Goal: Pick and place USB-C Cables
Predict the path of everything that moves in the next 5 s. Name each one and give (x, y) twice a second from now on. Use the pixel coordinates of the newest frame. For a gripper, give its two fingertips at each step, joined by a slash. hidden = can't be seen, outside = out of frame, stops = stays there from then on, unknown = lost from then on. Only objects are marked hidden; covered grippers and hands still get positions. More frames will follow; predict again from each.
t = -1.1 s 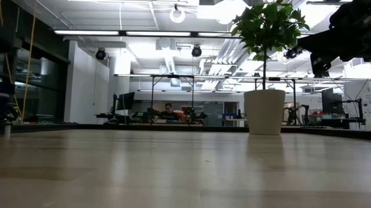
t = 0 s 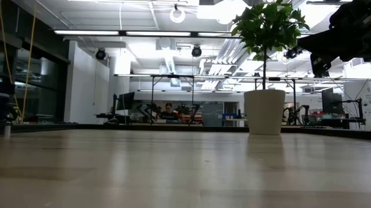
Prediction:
robot's left gripper: outside outside outside outside (99, 17)/(99, 17) (100, 35)/(100, 35) (97, 35)/(97, 35) (91, 33)/(91, 33) (90, 41)/(90, 41) (90, 41)/(90, 41) (81, 35)/(81, 35)

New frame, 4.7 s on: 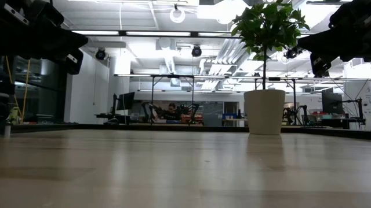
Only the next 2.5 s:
robot's left gripper: (90, 41)/(90, 41) (79, 34)/(79, 34) stops

